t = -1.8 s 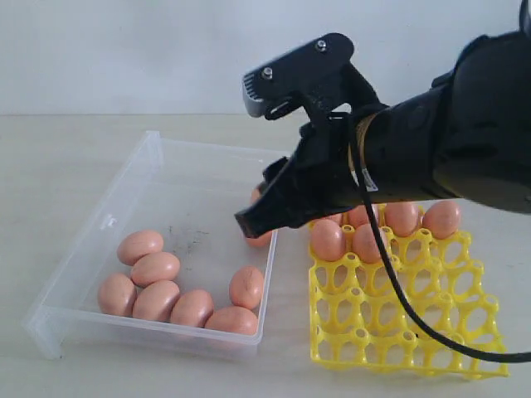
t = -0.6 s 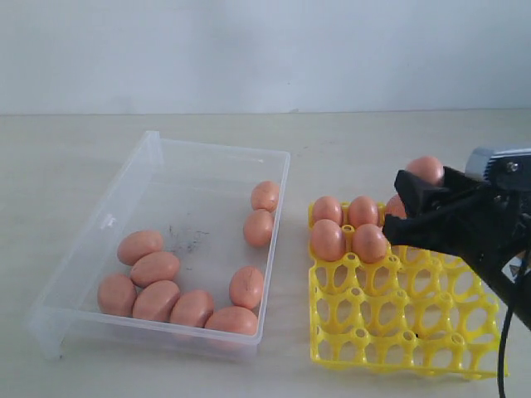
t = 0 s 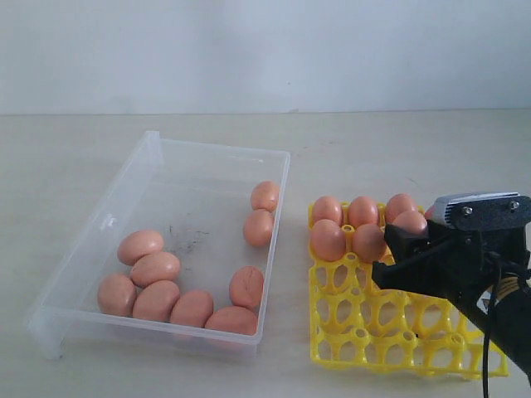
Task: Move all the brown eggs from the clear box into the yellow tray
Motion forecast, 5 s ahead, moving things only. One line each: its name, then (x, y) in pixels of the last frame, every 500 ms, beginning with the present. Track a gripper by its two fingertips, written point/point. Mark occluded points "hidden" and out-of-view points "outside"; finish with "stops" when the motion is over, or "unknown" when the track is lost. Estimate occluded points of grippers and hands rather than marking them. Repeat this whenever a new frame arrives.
brown egg: (410, 230) (412, 227) (415, 224) (417, 221) (417, 227) (416, 232) (411, 237) (408, 244) stops
robot's right gripper: (388, 228)/(419, 224) (395, 219)/(427, 216) (394, 208)/(427, 205) (394, 218)/(426, 216) (394, 224)/(426, 222) (394, 230)/(426, 228) (389, 234)/(421, 230) (386, 214)/(427, 210) (342, 164)/(359, 159) (226, 124)/(226, 124) (206, 194)/(207, 193)

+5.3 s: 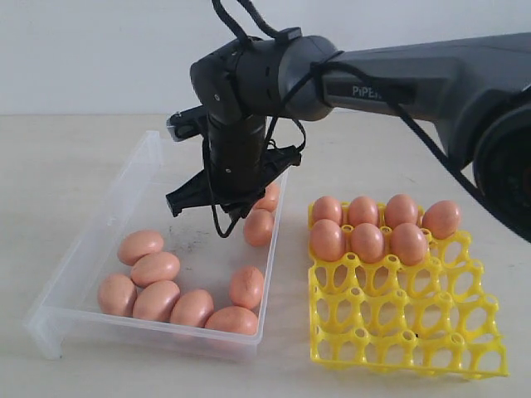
clear plastic box: (173, 245) (173, 245) (178, 245) (181, 245) (182, 245) (185, 245) (187, 246) stops
brown egg: (265, 197) (265, 197) hidden hidden (275, 199) (280, 202) (283, 203) stops
brown egg: (258, 228) (258, 228) (259, 235) (260, 241) (262, 245) (260, 250) (261, 253) (265, 254) (270, 255) (270, 250) (268, 242)
brown egg: (140, 247) (140, 247) (145, 247) (149, 246) (149, 246) (151, 246) (154, 246) (155, 246) stops
brown egg: (155, 269) (155, 269) (160, 269) (163, 269) (163, 269) (165, 269) (168, 269) (169, 269) stops
brown egg: (117, 295) (117, 295) (121, 295) (124, 294) (124, 294) (126, 294) (129, 294) (130, 294) stops
brown egg: (156, 302) (156, 302) (160, 302) (163, 303) (163, 303) (165, 303) (167, 303) (168, 303) stops
brown egg: (192, 311) (192, 311) (195, 312) (197, 313) (197, 313) (199, 314) (201, 314) (202, 315) stops
brown egg: (231, 323) (231, 323) (235, 325) (237, 327) (237, 327) (239, 328) (241, 329) (242, 330) stops
brown egg: (246, 288) (246, 288) (251, 290) (253, 291) (253, 291) (255, 293) (257, 294) stops
robot's right gripper: (230, 212)/(231, 212) (213, 217)/(254, 207) (219, 231)/(258, 220) (229, 244)/(264, 223) (235, 258)/(257, 225) (235, 252)/(271, 230) (222, 255)/(242, 241) (230, 266)/(250, 242) (245, 271)/(267, 230) (244, 267)/(274, 229) (257, 252)/(273, 221)

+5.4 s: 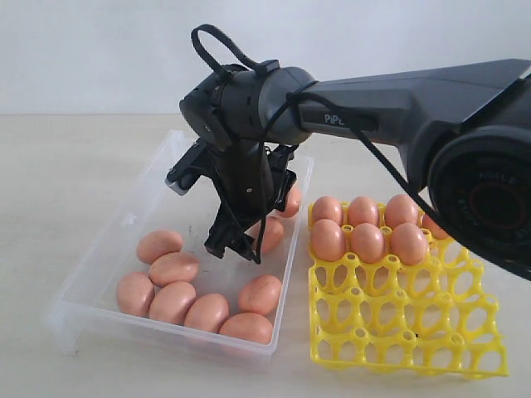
brown egg: (287, 201) (287, 204) (286, 203) (286, 202) (286, 202) (288, 204) (270, 209) (261, 216) (264, 219) (250, 184) (254, 154)
brown egg: (266, 235) (270, 237) (275, 240) (273, 239) (266, 236) (272, 243) (278, 248) (277, 249) (264, 250) (247, 249) (250, 249)
robot's right gripper: (244, 251)/(271, 210) (245, 261)/(273, 220) (260, 262)/(269, 220) (249, 249)/(258, 217) (220, 226)/(244, 199) (255, 203)/(285, 184) (233, 211)/(267, 198) (232, 214)/(264, 197) (239, 223)/(263, 207) (231, 197)/(254, 182) (213, 141)/(241, 128)

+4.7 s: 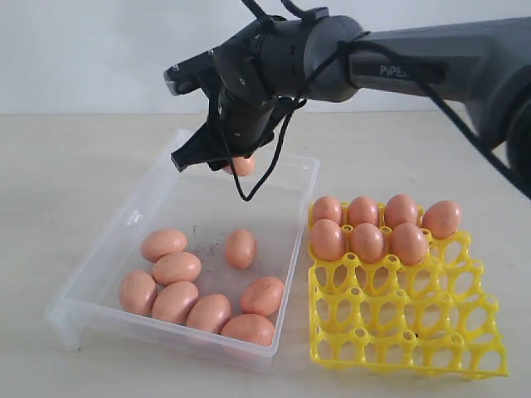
brown egg: (239, 162) (262, 150) hidden hidden hidden (265, 246) hidden (451, 201) (484, 214) hidden hidden
brown egg: (241, 249) (256, 250) (274, 251) (277, 251) (277, 251) hidden (277, 251) stops
robot's right gripper: (212, 161)/(237, 148) (229, 138)/(258, 123) (364, 136)/(402, 128) (450, 194)/(494, 189) (315, 224)/(349, 219) (207, 345)/(238, 316) (502, 95)/outside (425, 193)/(466, 183) (456, 203)/(500, 200) (371, 195)/(410, 189) (477, 305)/(517, 281)

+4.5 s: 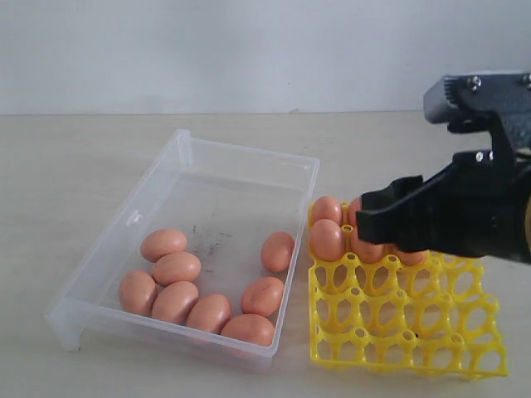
brown egg: hidden hidden hidden hidden (502, 205) hidden hidden hidden (450, 246) stops
robot's right gripper: (371, 195)/(410, 189) (477, 305)/(517, 281) (354, 178)/(388, 172) (503, 157)/outside (474, 186)/(513, 185) (431, 210)/(466, 212) (427, 216)/(460, 219) (426, 215)/(460, 218) (425, 214)/(461, 217) (416, 142)/(448, 143) (312, 110)/(313, 110)

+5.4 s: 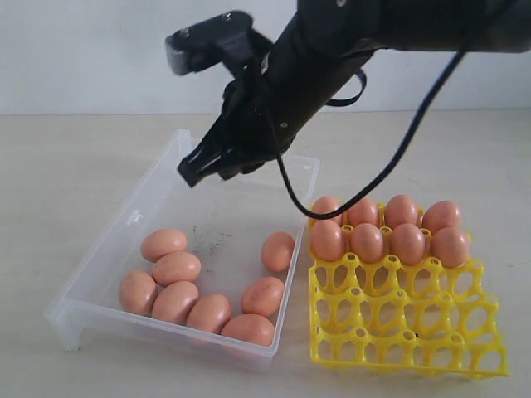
brown egg: (163, 245) (163, 245) (163, 245) (162, 244) hidden (164, 227) (187, 252) (211, 277) (229, 273) (244, 269) (244, 269)
brown egg: (176, 269) (176, 269) hidden hidden (185, 204) (211, 139) (285, 163) (359, 186) (362, 234) (342, 254) (339, 243)
brown egg: (175, 303) (175, 303) (171, 307) (166, 311) (168, 311) stops
robot's right gripper: (220, 163)/(220, 163) (196, 210)/(197, 208) (161, 275)/(158, 238) (166, 288)/(163, 252) (152, 268)/(157, 237) (194, 120)/(224, 103) (283, 152)/(315, 138) (351, 189)/(380, 173) (335, 241)/(352, 219) (322, 268)/(336, 244) (319, 251)/(332, 228)

